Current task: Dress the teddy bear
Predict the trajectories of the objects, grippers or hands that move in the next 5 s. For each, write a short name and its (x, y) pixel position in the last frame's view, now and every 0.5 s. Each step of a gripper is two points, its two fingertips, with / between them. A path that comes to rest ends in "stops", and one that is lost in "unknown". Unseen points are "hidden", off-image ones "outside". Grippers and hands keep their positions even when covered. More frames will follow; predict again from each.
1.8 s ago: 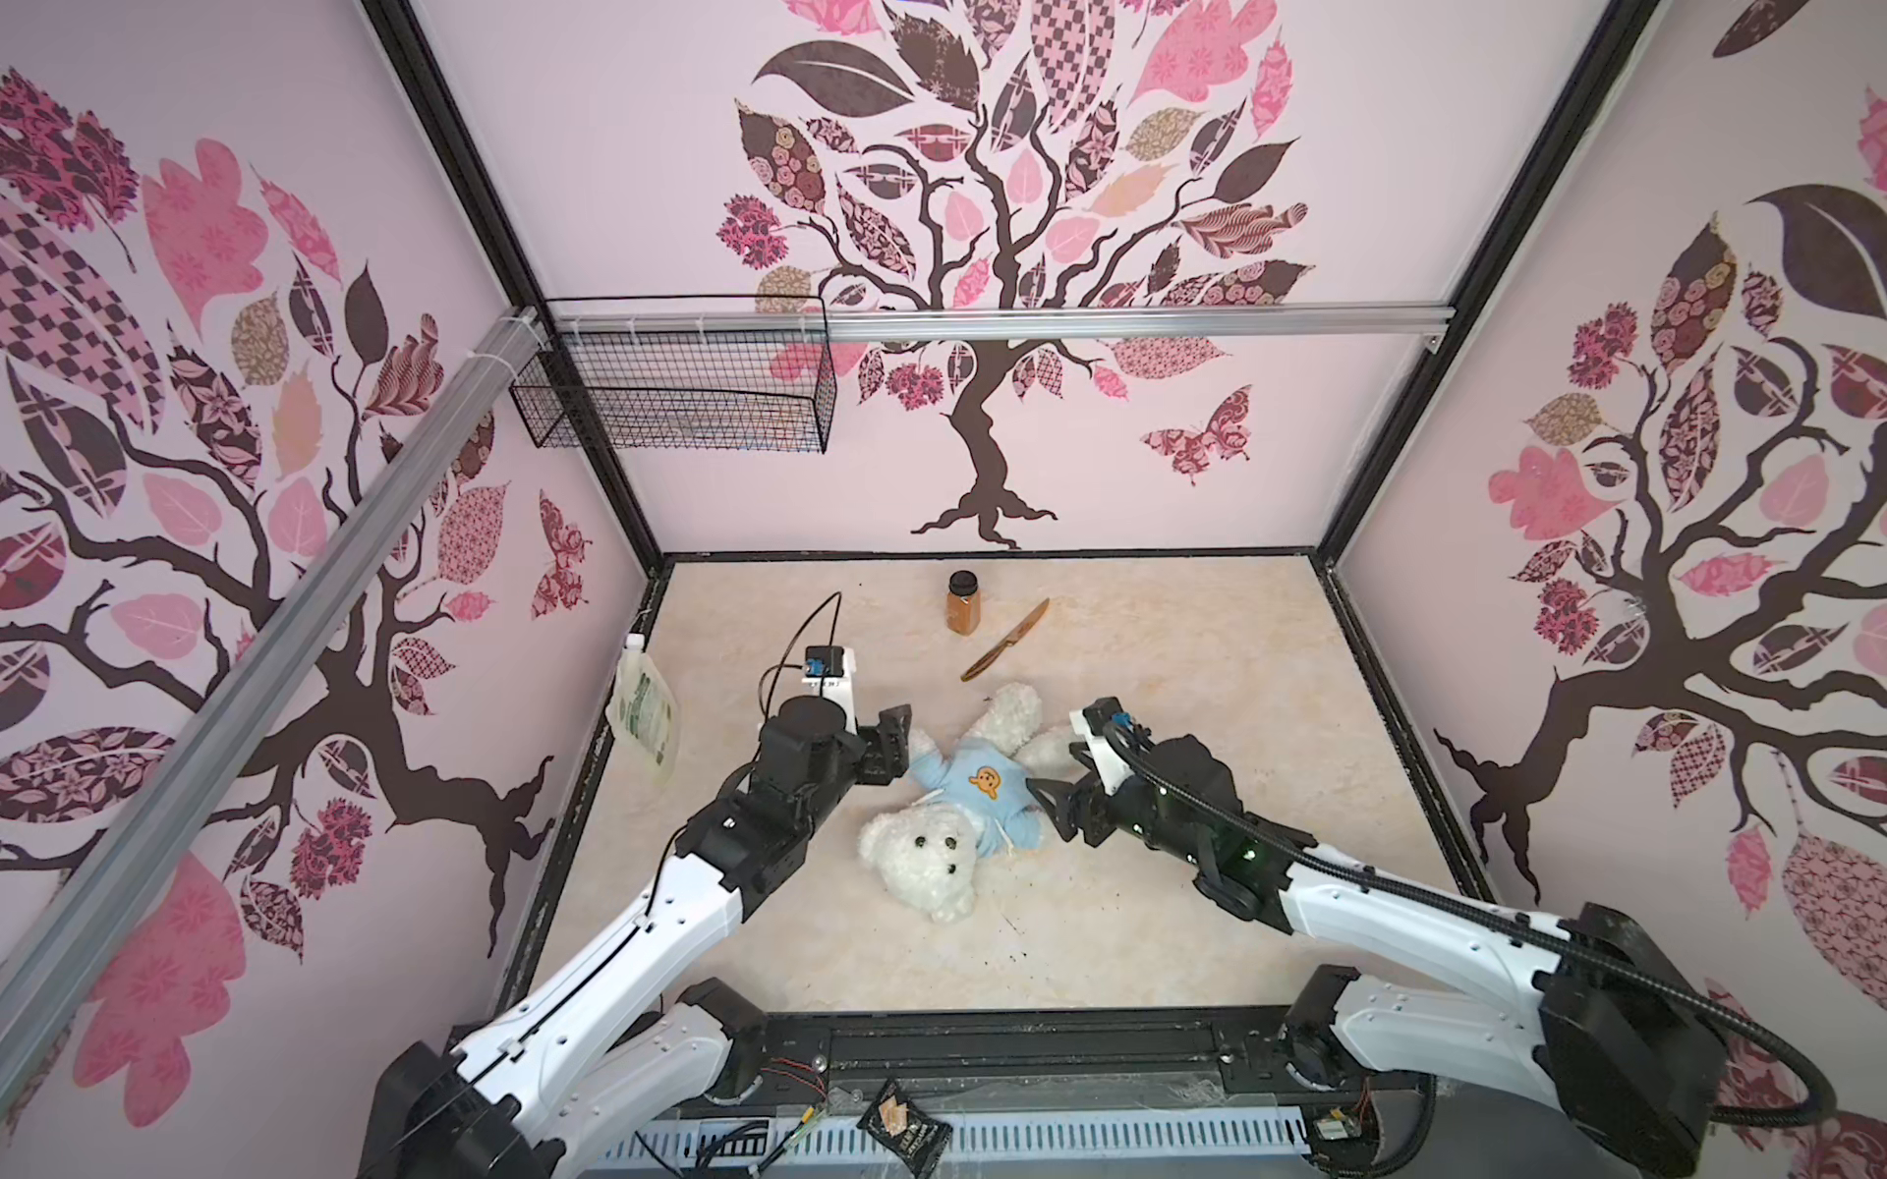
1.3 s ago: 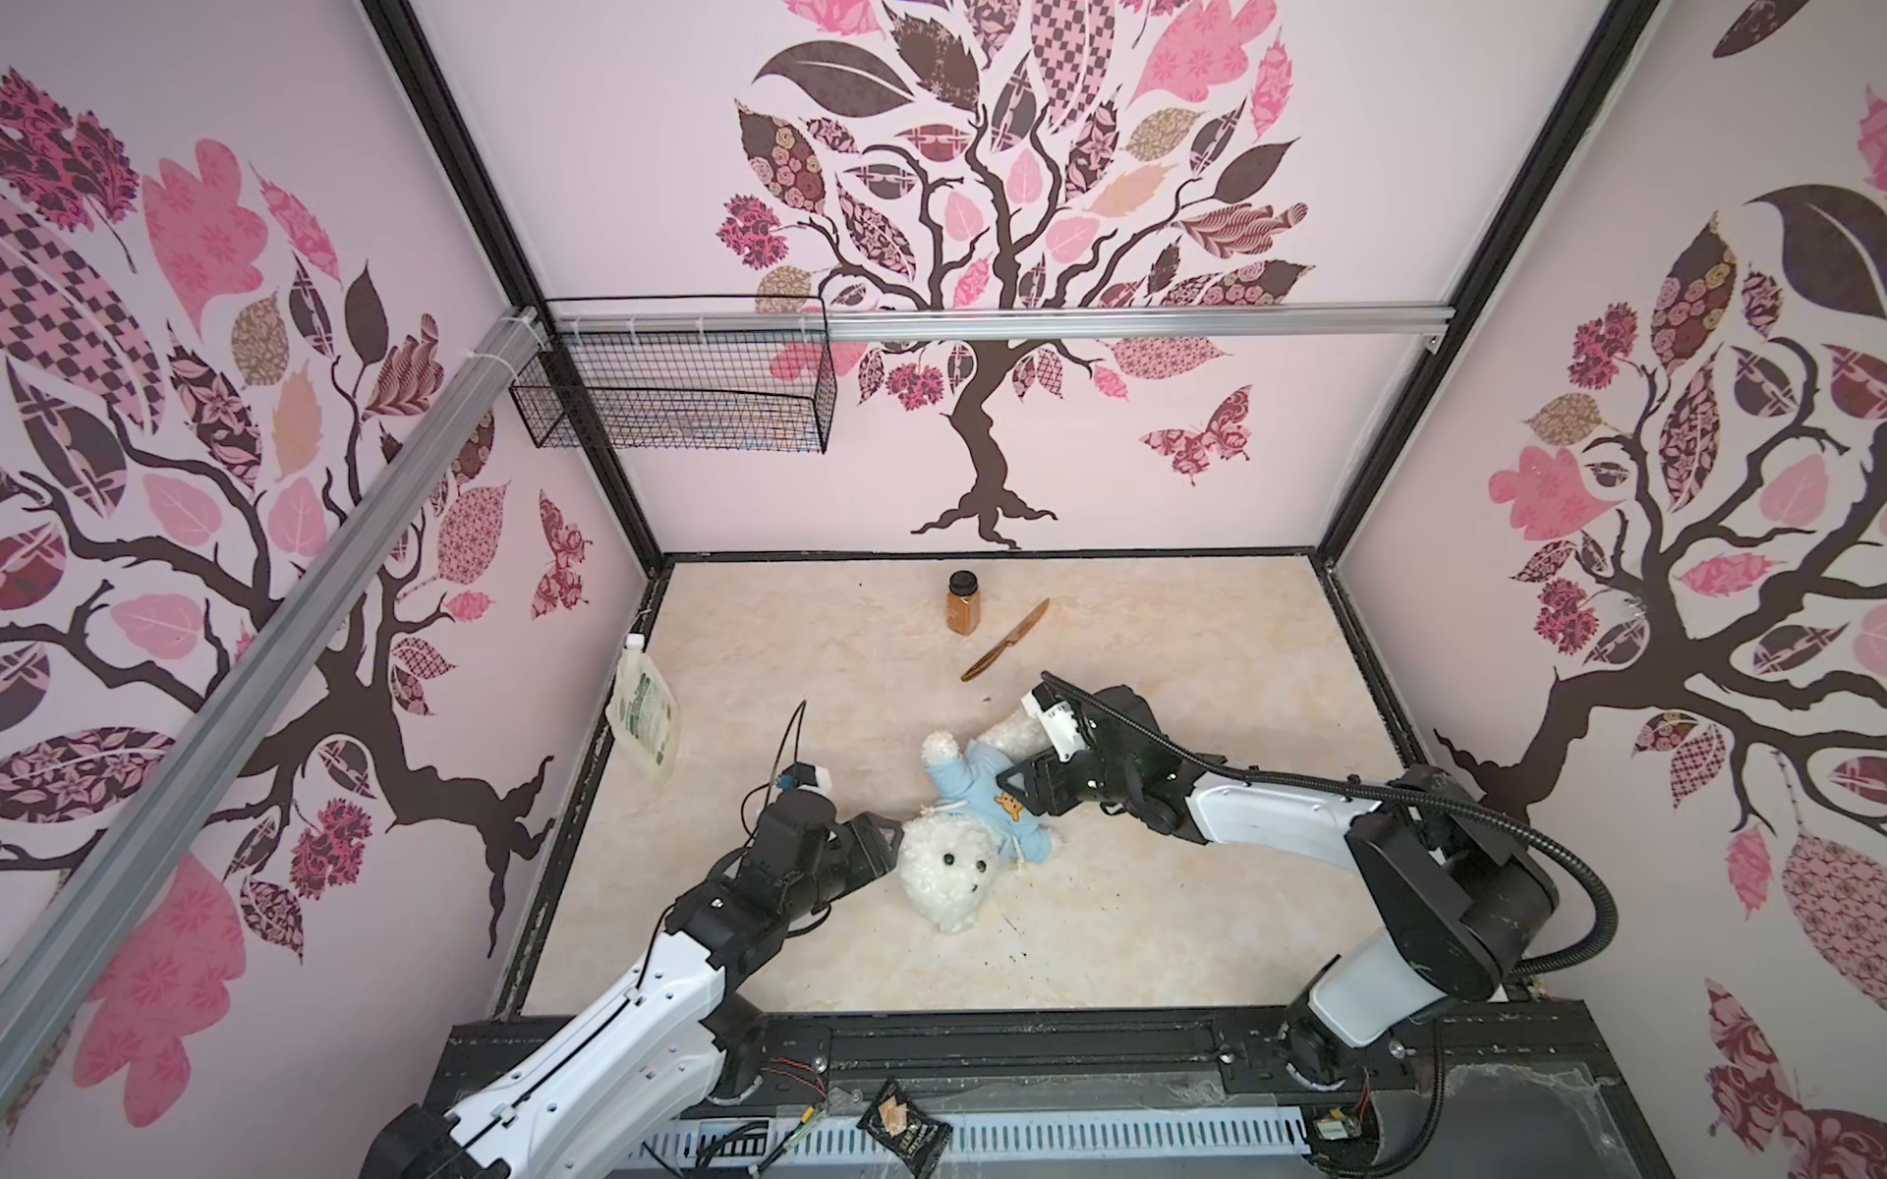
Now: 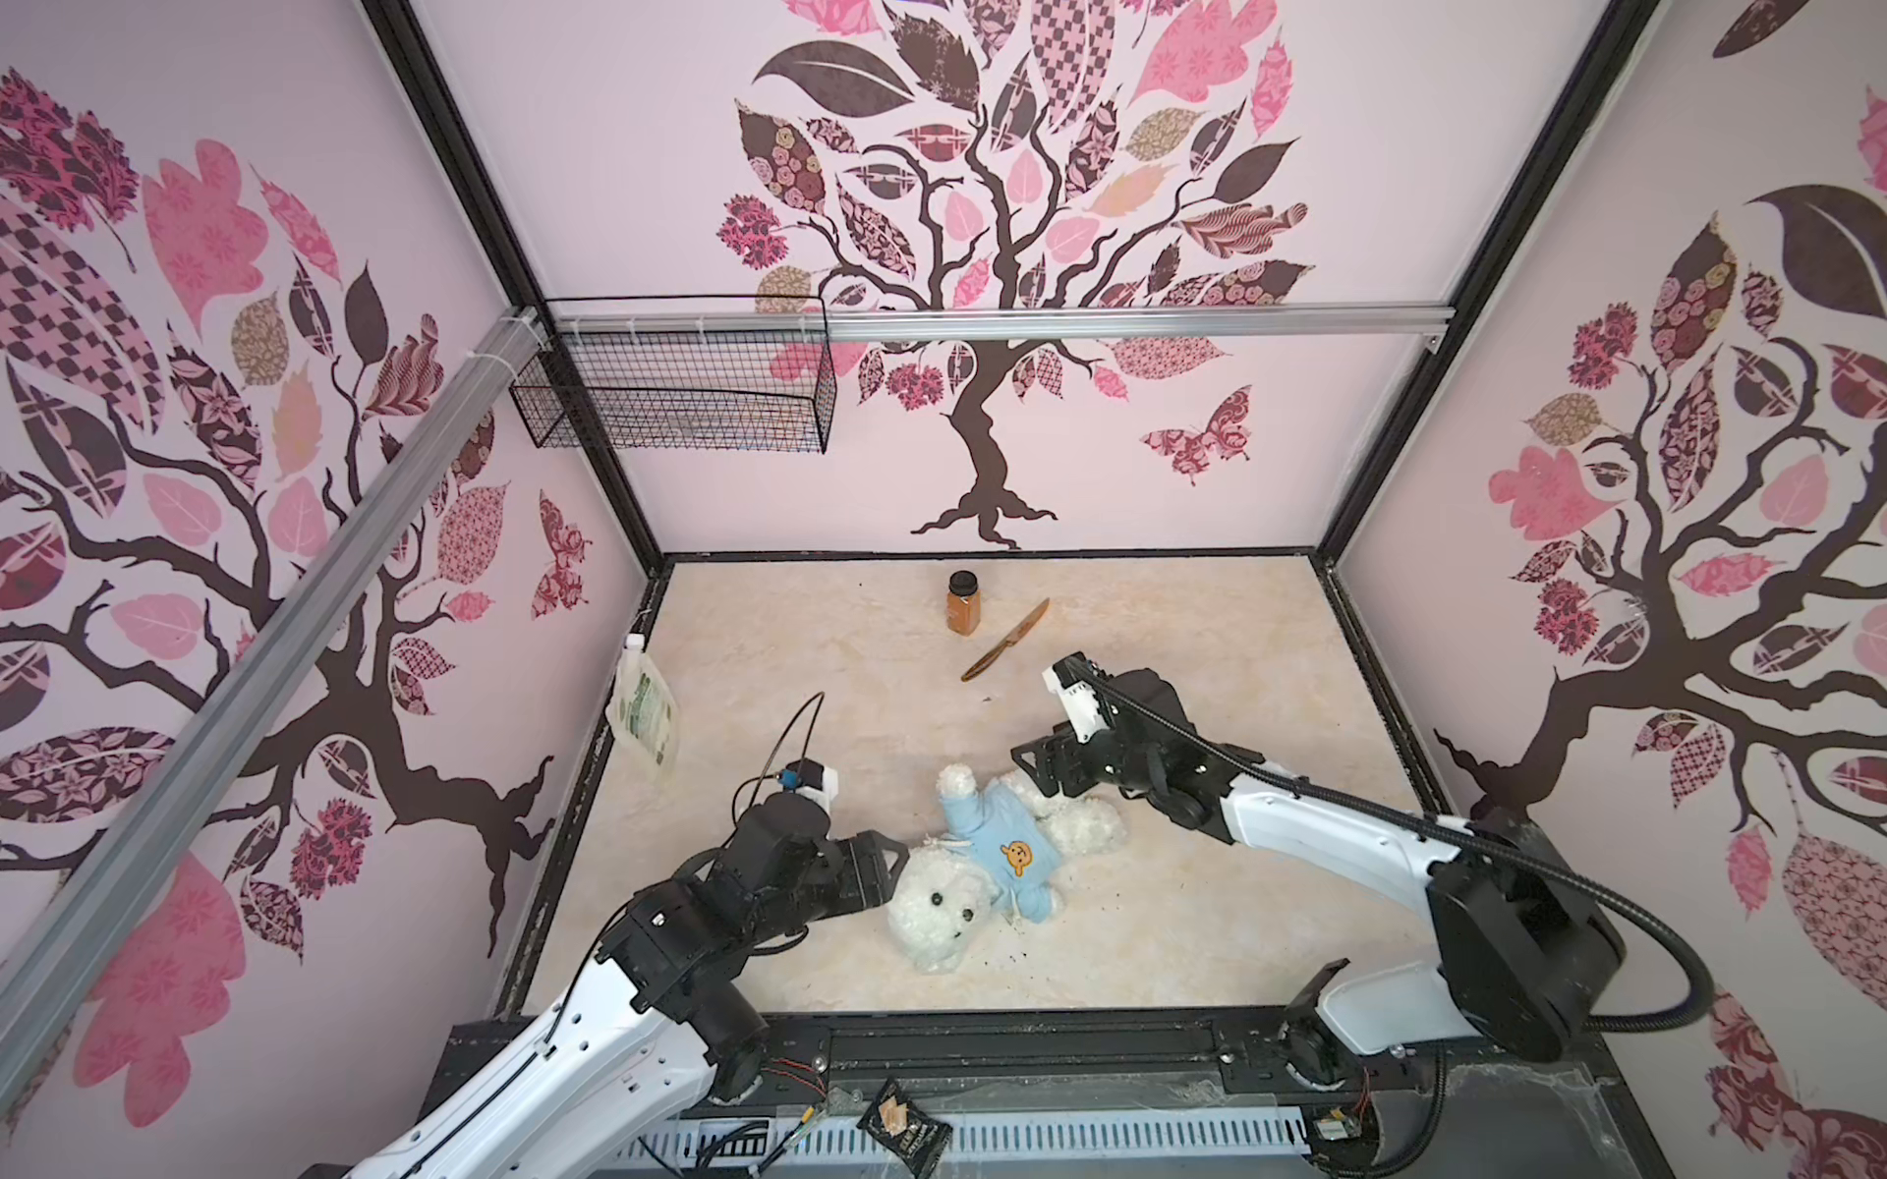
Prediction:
white teddy bear: (991, 858) (997, 857) (1011, 841) (1008, 851) (1009, 846) stops
robot's left gripper: (860, 865)/(907, 855) (907, 907)/(923, 900) (918, 762)/(947, 754) (921, 719)/(970, 718) (960, 776)/(993, 778) stops
robot's right gripper: (1013, 754)/(1054, 732) (1030, 779)/(1070, 760) (1066, 830)/(1104, 820) (1046, 833)/(1080, 803) (1061, 852)/(1089, 823) (1048, 854)/(1079, 822) (1023, 847)/(1054, 805) (1057, 792)/(1091, 764) (1080, 784)/(1119, 760) (1054, 845)/(1086, 811) (1036, 799)/(1057, 779)

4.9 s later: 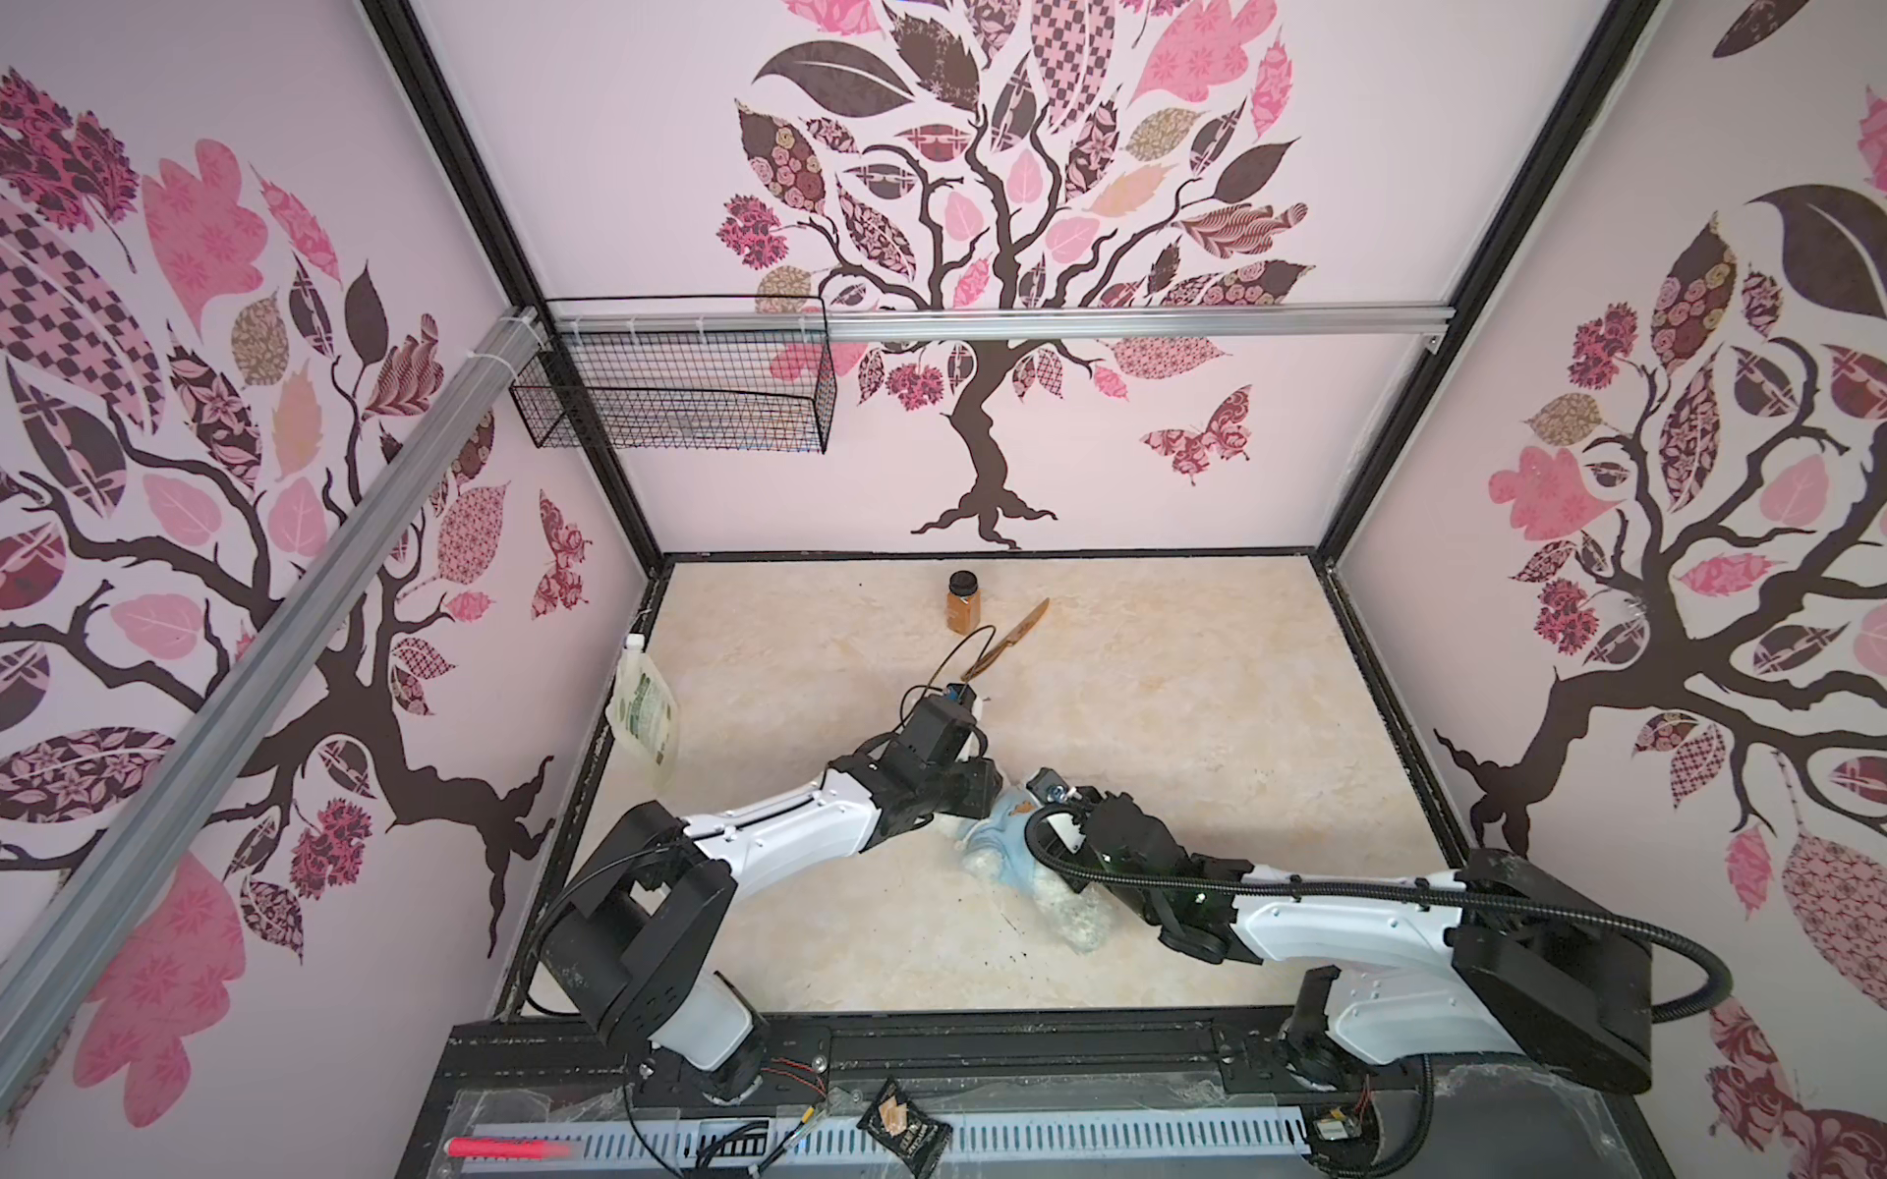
robot's left gripper: (972, 781)/(1000, 785) (973, 782)/(1001, 786) (975, 781)/(1002, 786) (976, 782)/(1003, 786) (976, 783)/(1002, 787) (975, 783)/(1002, 787) (975, 783)/(1002, 787) (976, 783)/(1002, 787) (971, 781)/(1010, 787) (934, 751)/(986, 754) (952, 832)/(996, 816)
robot's right gripper: (1031, 816)/(1056, 790) (1063, 782)/(1080, 769) (1084, 773)/(1095, 766) (1123, 772)/(1145, 764) (1051, 819)/(1069, 818) (1038, 806)/(1046, 811) (1063, 795)/(1064, 797) (1095, 828)/(1096, 829) (1109, 827)/(1121, 835) (1069, 796)/(1085, 794) (1052, 862)/(1064, 857)

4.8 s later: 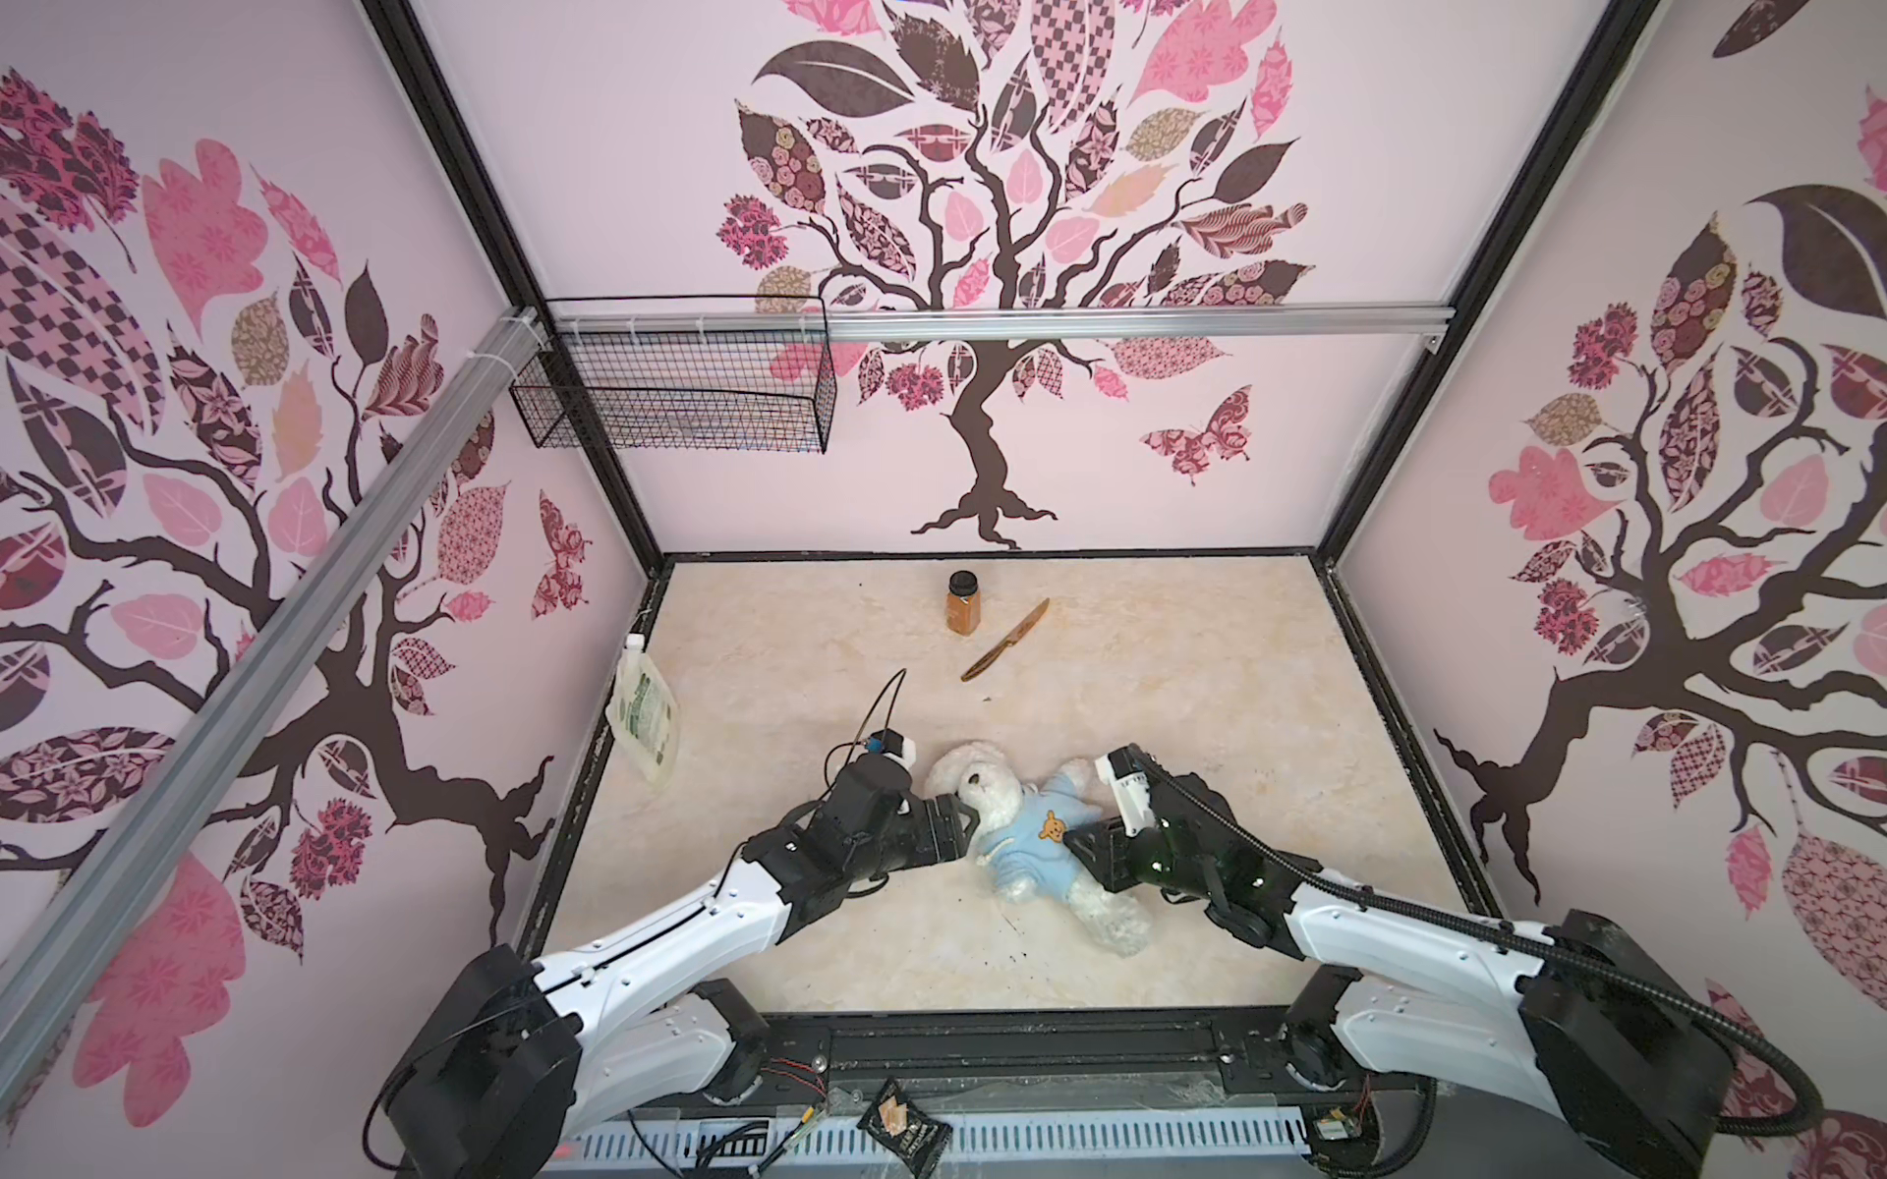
white teddy bear: (1035, 837) (1020, 843) (1020, 830) (1013, 821) (1008, 819) (1012, 818) (1018, 756) (978, 780) (947, 839) stops
light blue shirt: (1041, 840) (1020, 843) (1020, 828) (1011, 818) (1005, 816) (1009, 815) (1022, 759) (992, 786) (965, 840) stops
robot's left gripper: (928, 829)/(978, 819) (945, 810)/(983, 794) (930, 780)/(979, 772) (941, 848)/(974, 843) (926, 833)/(957, 826) (947, 849)/(979, 845) (899, 805)/(941, 794) (826, 785)/(865, 760) (830, 791)/(875, 772) (885, 785)/(932, 779) (889, 782)/(935, 776)
robot's right gripper: (1063, 840)/(1076, 836) (1039, 869)/(1053, 859) (1067, 804)/(1088, 798) (1046, 850)/(1062, 844) (1053, 819)/(1093, 817) (1028, 837)/(1056, 846) (1064, 746)/(1074, 742) (1006, 820)/(1016, 803) (974, 946)/(994, 887) (1017, 867)/(1038, 855) (1007, 877)/(1018, 875)

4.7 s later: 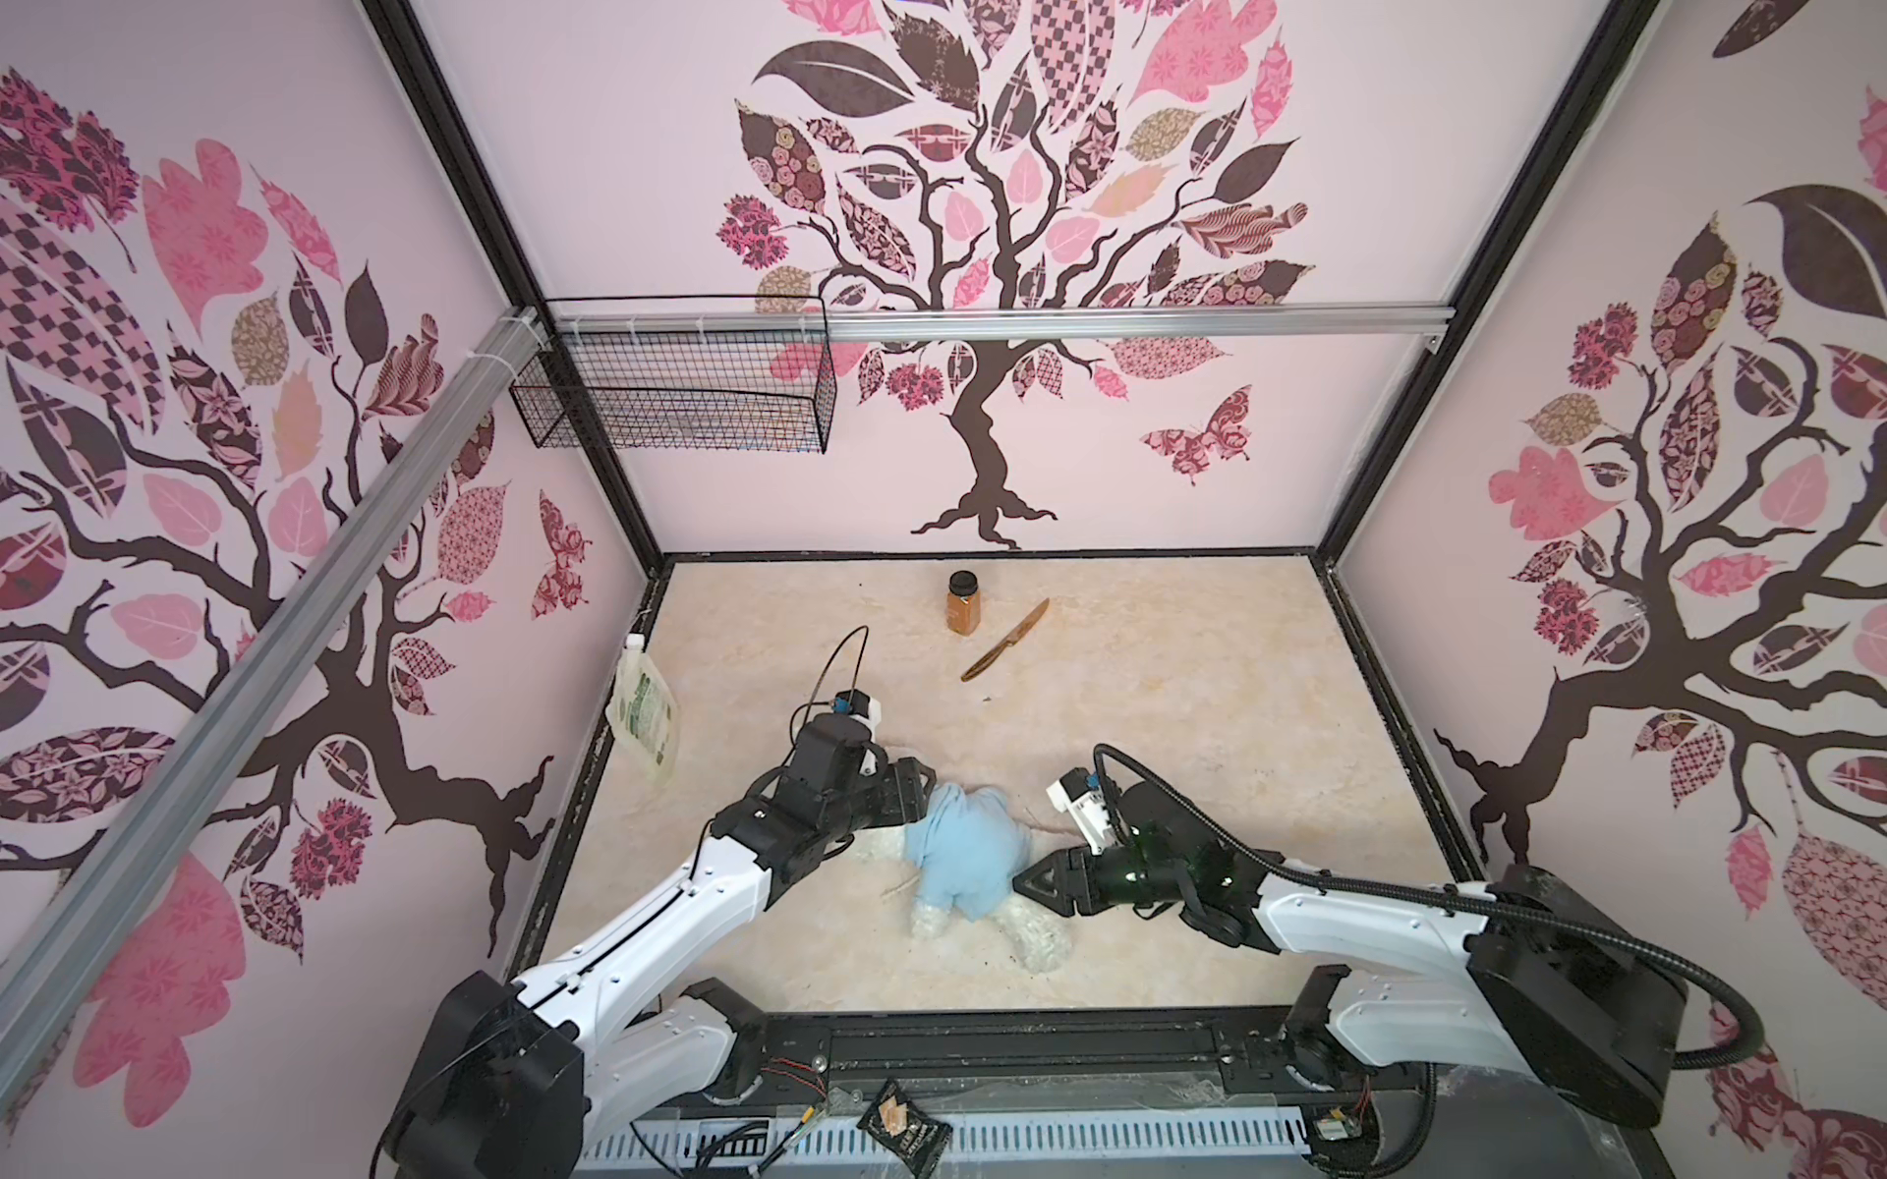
white teddy bear: (949, 849) (949, 847) (949, 846) (946, 840) (935, 826) (948, 799) (984, 778) (989, 793) (993, 793) (1010, 786) (1012, 784)
light blue shirt: (964, 846) (964, 844) (964, 843) (962, 838) (952, 824) (961, 791) (985, 769) (984, 788) (990, 790) (1005, 783) (1008, 776)
robot's left gripper: (887, 783)/(934, 778) (887, 781)/(934, 775) (876, 788)/(924, 779) (866, 773)/(917, 764) (827, 755)/(877, 737) (811, 757)/(862, 737) (815, 753)/(862, 735) (845, 760)/(891, 746) (869, 766)/(914, 754) (898, 794)/(936, 783) (886, 791)/(929, 780)
robot's right gripper: (1014, 884)/(1032, 878) (1011, 874)/(1017, 873) (1046, 894)/(1054, 893) (982, 894)/(1022, 837) (965, 900)/(997, 838) (992, 823)/(996, 819) (987, 791)/(989, 794) (1054, 785)/(1071, 802) (1037, 767)/(1069, 758) (1049, 776)/(1081, 769) (1069, 800)/(1106, 795)

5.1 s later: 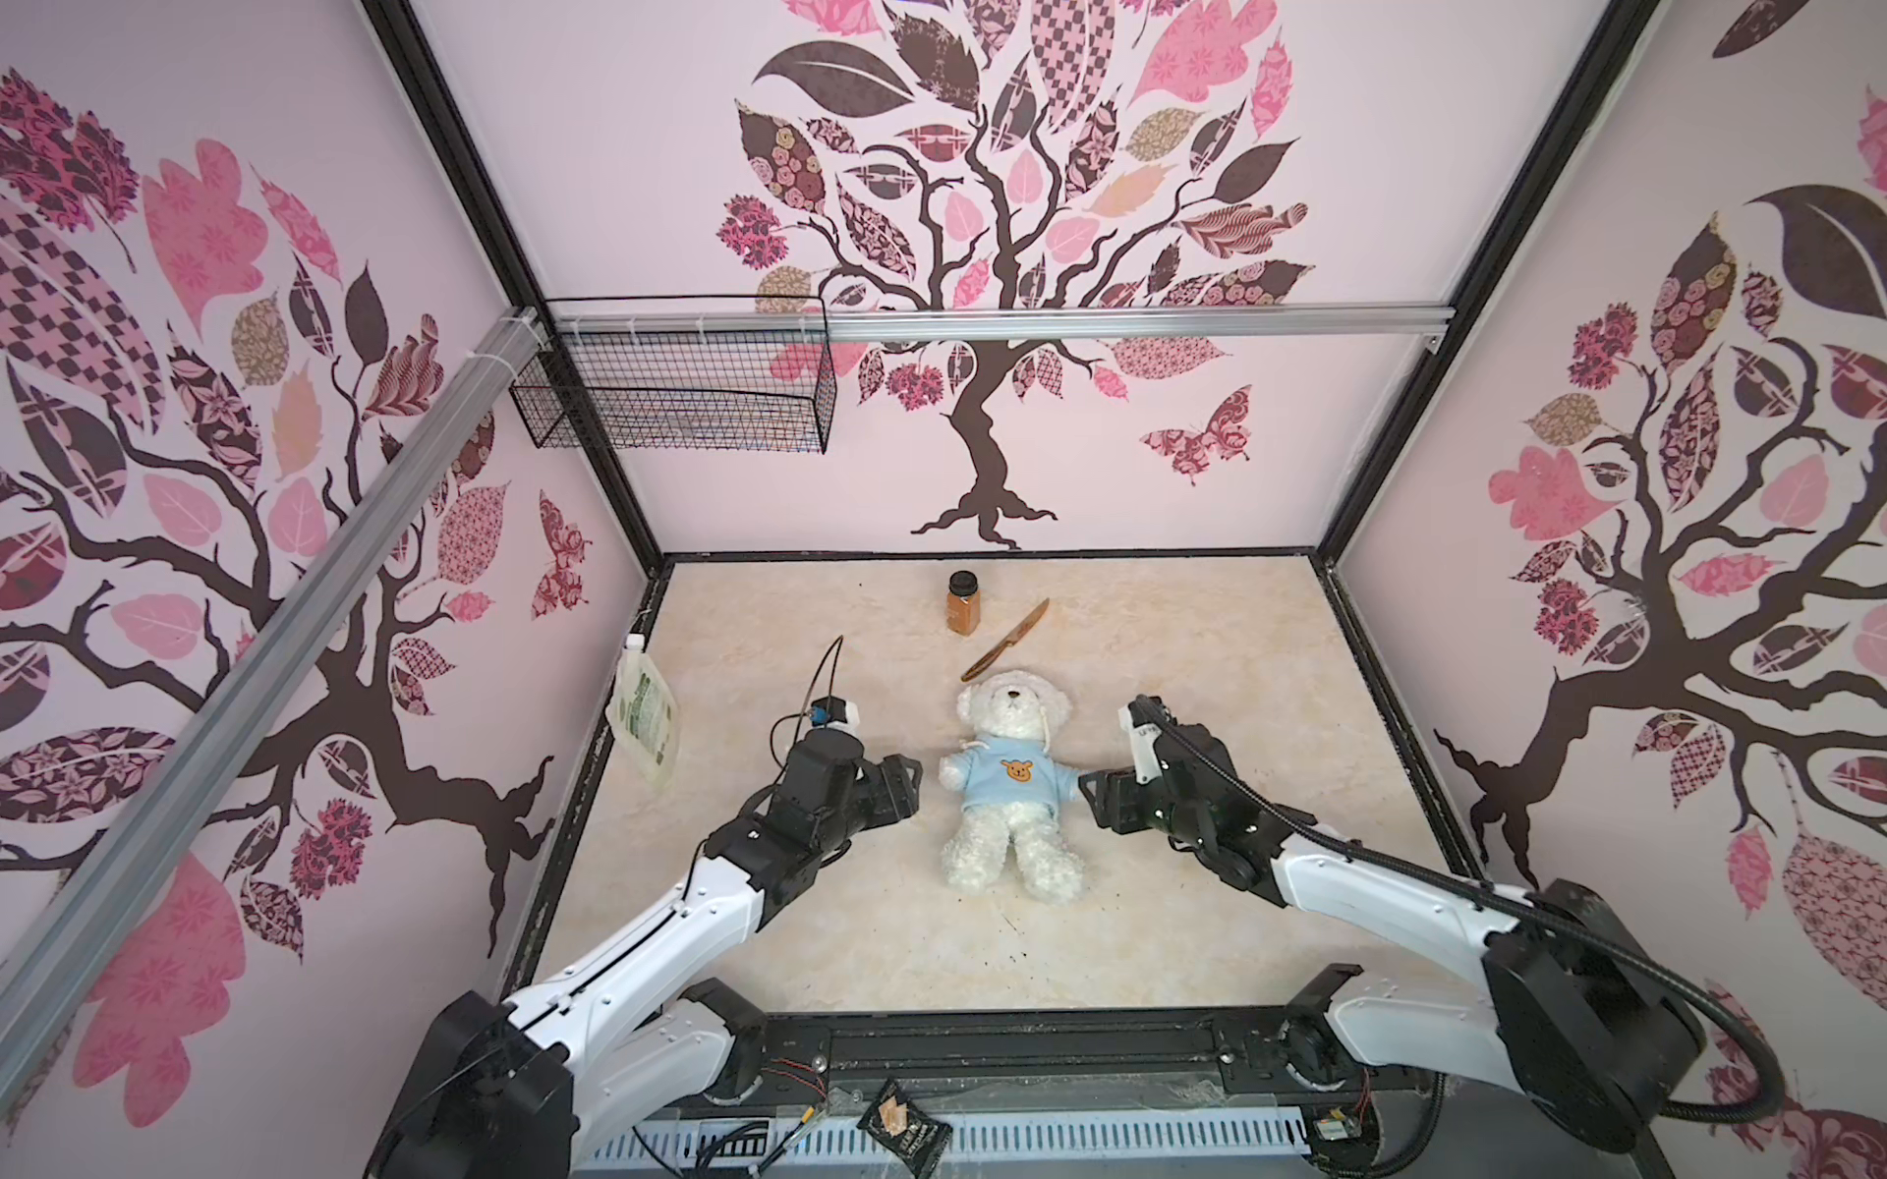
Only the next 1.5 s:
robot's left gripper: (873, 780)/(919, 768) (728, 719)/(798, 688) (705, 735)/(778, 720) (703, 720)/(773, 704)
robot's right gripper: (1080, 781)/(1121, 774) (1161, 703)/(1239, 703) (1224, 718)/(1302, 730) (1210, 710)/(1282, 718)

